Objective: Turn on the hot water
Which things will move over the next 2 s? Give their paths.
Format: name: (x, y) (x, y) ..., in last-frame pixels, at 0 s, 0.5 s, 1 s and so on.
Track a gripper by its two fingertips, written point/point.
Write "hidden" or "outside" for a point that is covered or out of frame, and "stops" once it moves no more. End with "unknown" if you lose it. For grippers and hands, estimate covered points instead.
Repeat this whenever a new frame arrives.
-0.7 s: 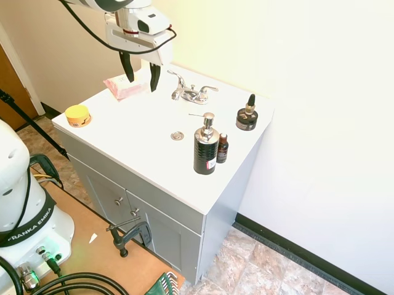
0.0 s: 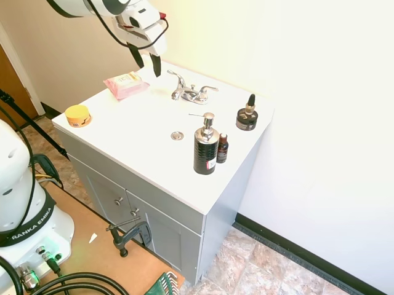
robot gripper: (142, 68)/(158, 77) (159, 65)/(173, 74) (170, 69)/(183, 76) (172, 82)/(185, 88) (172, 87)/(185, 92)

